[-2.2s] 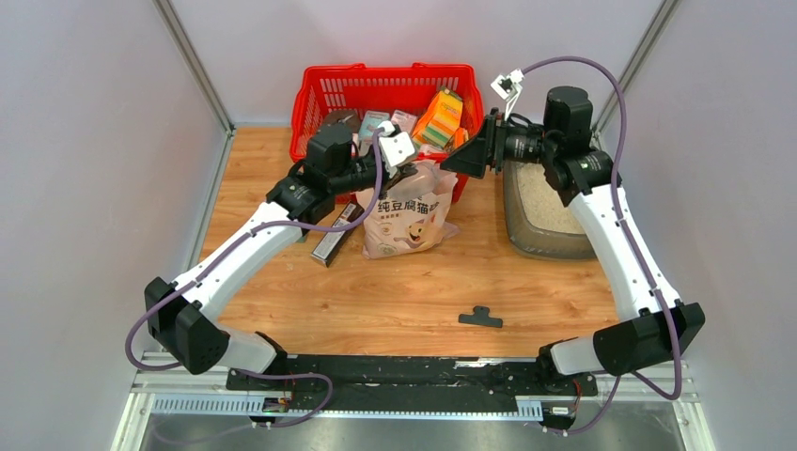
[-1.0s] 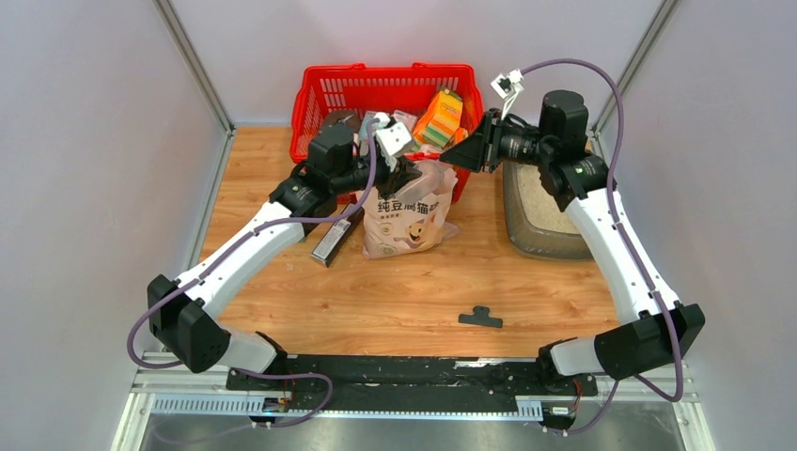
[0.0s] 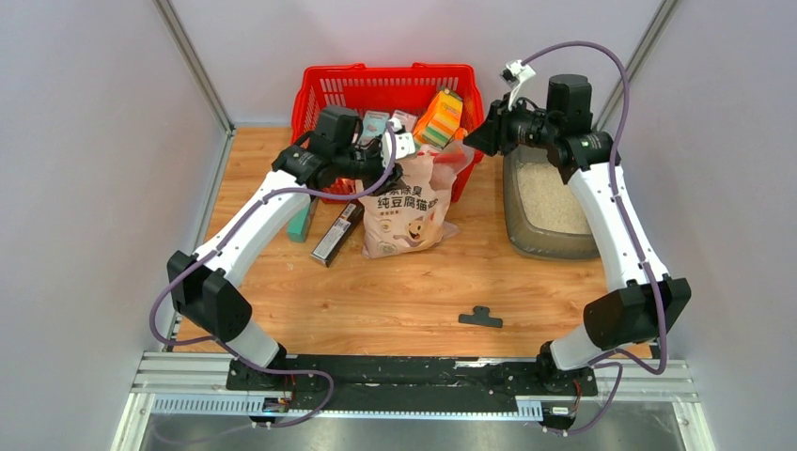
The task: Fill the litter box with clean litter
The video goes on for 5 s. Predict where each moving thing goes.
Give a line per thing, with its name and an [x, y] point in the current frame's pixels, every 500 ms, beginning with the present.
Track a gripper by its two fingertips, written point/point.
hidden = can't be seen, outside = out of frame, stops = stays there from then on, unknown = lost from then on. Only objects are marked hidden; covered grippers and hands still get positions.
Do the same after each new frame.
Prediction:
pink cat litter bag: [407, 208] [407, 209] [407, 211] [407, 217] [409, 219] [409, 219] [405, 222] [404, 224] [413, 223] [419, 221] [421, 218]
clear plastic scoop: [461, 152] [452, 171] [449, 180] [444, 189] [438, 201] [434, 210] [427, 207] [426, 201] [449, 194] [468, 190] [479, 188]
robot's left gripper: [403, 172]/[407, 186] [401, 161]/[407, 182] [403, 161]/[406, 182] [400, 192]/[400, 192] [406, 202]/[406, 202] [410, 200]/[410, 200] [412, 199]/[412, 199] [405, 195]/[405, 195] [405, 192]/[405, 192] [408, 184]/[408, 184] [408, 184]/[408, 184]
robot's right gripper: [465, 140]/[470, 136] [454, 160]/[459, 156] [450, 169]/[454, 165] [443, 180]/[449, 178] [445, 187]/[453, 186] [437, 199]/[444, 198] [422, 197]/[428, 197] [422, 196]/[425, 198] [460, 181]/[463, 184] [482, 176]/[484, 181] [493, 169]/[494, 174]

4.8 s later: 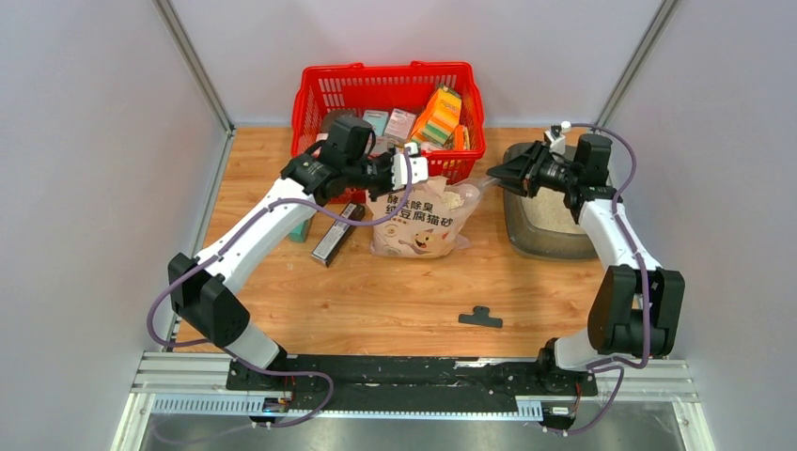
clear plastic scoop: [477, 188] [483, 188] [496, 186] [530, 182] [567, 191] [593, 197] [592, 184] [525, 174] [460, 200] [449, 207] [441, 208]
robot's left gripper: [409, 183]/[409, 183] [407, 183]/[407, 183] [406, 182]/[406, 182] [406, 182]/[406, 182] [406, 183]/[406, 183] [404, 188]/[404, 188] [399, 197]/[399, 197] [399, 199]/[399, 199] [399, 199]/[399, 199] [404, 185]/[404, 185] [408, 185]/[408, 185]
robot's right gripper: [489, 171]/[490, 176] [505, 169]/[506, 174] [515, 168]/[515, 174] [550, 165]/[549, 170] [604, 181]/[602, 187] [610, 181]/[614, 187] [610, 159]/[616, 163] [513, 156]/[519, 153] [462, 189]/[466, 184] [443, 187]/[450, 184] [443, 194]/[450, 192]

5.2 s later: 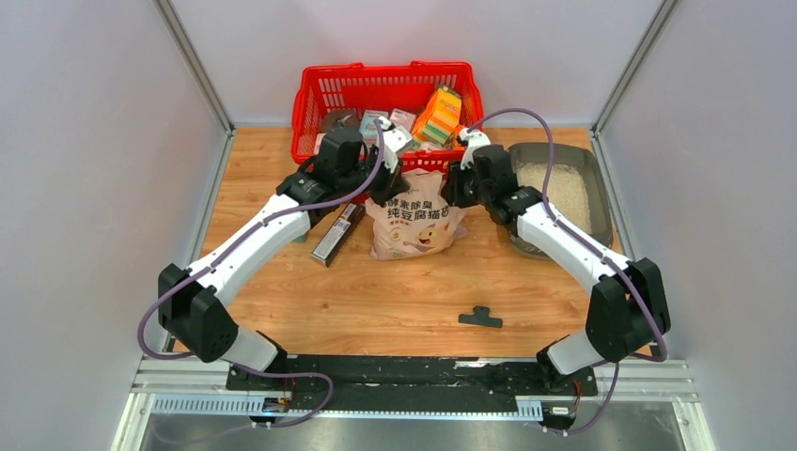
pink cat litter bag: [415, 217] [414, 215] [414, 213] [415, 215] [419, 222] [425, 225] stops
clear plastic scoop: [437, 209] [434, 203] [433, 196] [452, 188] [469, 194] [478, 195] [484, 196] [484, 197] [487, 189] [492, 191] [504, 189]
robot's right gripper: [442, 194]/[449, 193] [429, 189]/[434, 189] [432, 186]/[435, 188] [459, 175]/[461, 178] [479, 178]/[480, 183] [491, 179]/[491, 184] [499, 178]/[499, 183] [499, 181]/[501, 185] [505, 170]/[506, 175] [515, 174]/[515, 179] [527, 172]/[526, 177]

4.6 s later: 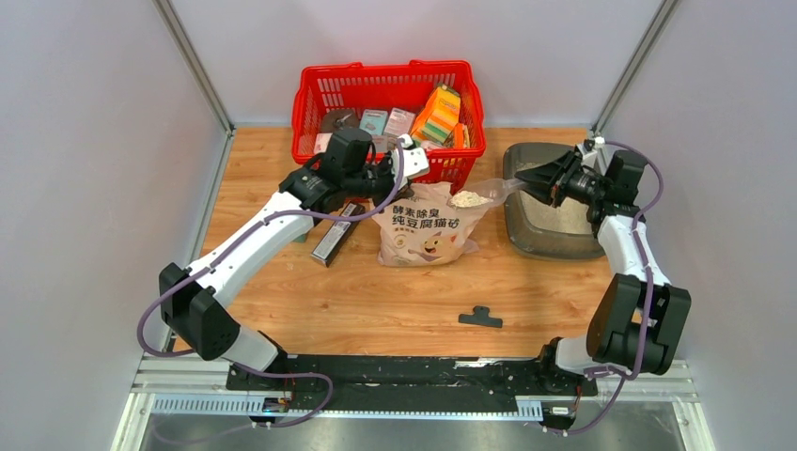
clear plastic scoop: [493, 192] [506, 188] [557, 183] [570, 175] [584, 168] [569, 167] [501, 182] [462, 202] [451, 205] [443, 211] [436, 214]
robot's right gripper: [516, 174]/[516, 179] [530, 172]/[528, 177] [587, 174]/[584, 179] [605, 183]/[606, 189] [596, 149]/[601, 153] [595, 159]/[603, 160] [497, 165]/[502, 161] [463, 194]/[468, 189] [455, 187]/[462, 186] [446, 200]/[453, 199] [438, 202]/[445, 201]

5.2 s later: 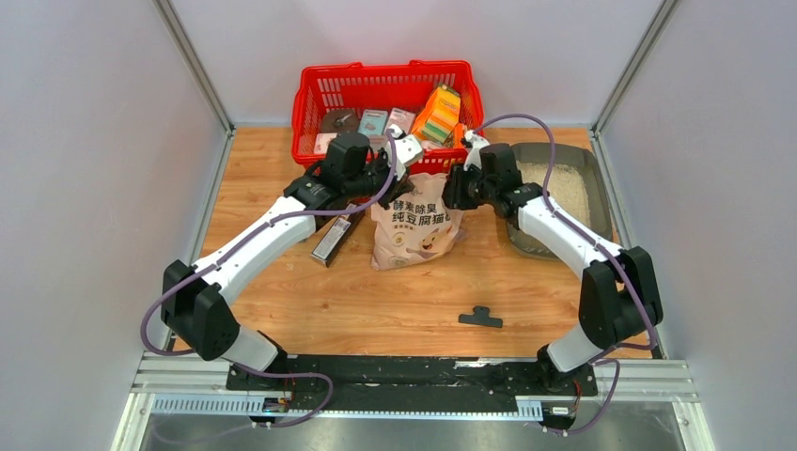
clear plastic scoop: [433, 213] [427, 207] [432, 199] [464, 193] [478, 191] [489, 188] [502, 184] [517, 180] [542, 178] [555, 178] [566, 194]
robot's right gripper: [437, 201]/[443, 201] [425, 198]/[429, 199] [443, 187]/[445, 190] [475, 176]/[477, 180] [487, 172]/[487, 177] [501, 171]/[501, 176] [517, 167]/[516, 172] [539, 163]/[538, 168] [566, 164]/[564, 169] [584, 168]/[581, 173] [593, 187]/[589, 192]

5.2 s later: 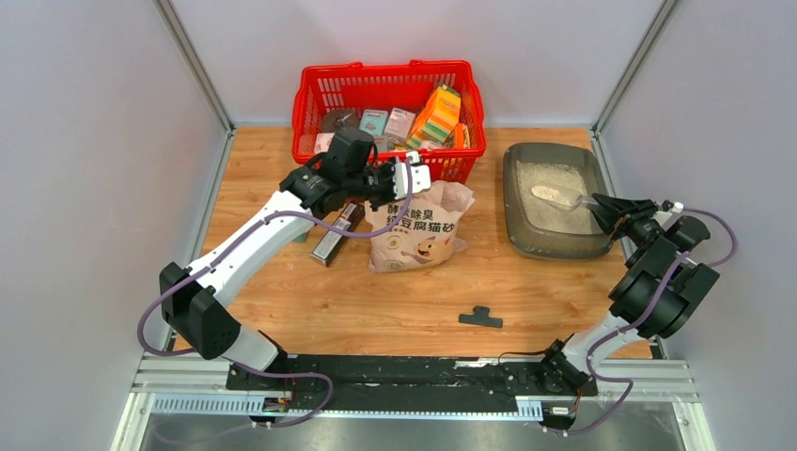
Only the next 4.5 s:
pink cat litter bag: [417, 227] [418, 228] [419, 230] [420, 232] [421, 233] [421, 233] [421, 233] [420, 235] [414, 239] [406, 244]
clear plastic scoop: [570, 199] [583, 208] [583, 206] [566, 213] [536, 249] [513, 275] [509, 282] stops
robot's left gripper: [410, 192]/[410, 192] [412, 193]/[412, 193] [412, 197]/[412, 197] [410, 205]/[410, 205] [409, 208]/[409, 208] [409, 209]/[409, 209] [408, 210]/[408, 210] [408, 213]/[408, 213] [397, 216]/[397, 216] [382, 224]/[382, 224]
robot's right gripper: [596, 193]/[593, 199] [603, 202]/[601, 208] [593, 186]/[598, 191] [572, 183]/[581, 183] [518, 236]/[523, 235] [519, 257]/[525, 260] [519, 236]/[547, 243] [470, 206]/[490, 203] [453, 209]/[457, 208] [430, 216]/[447, 209]

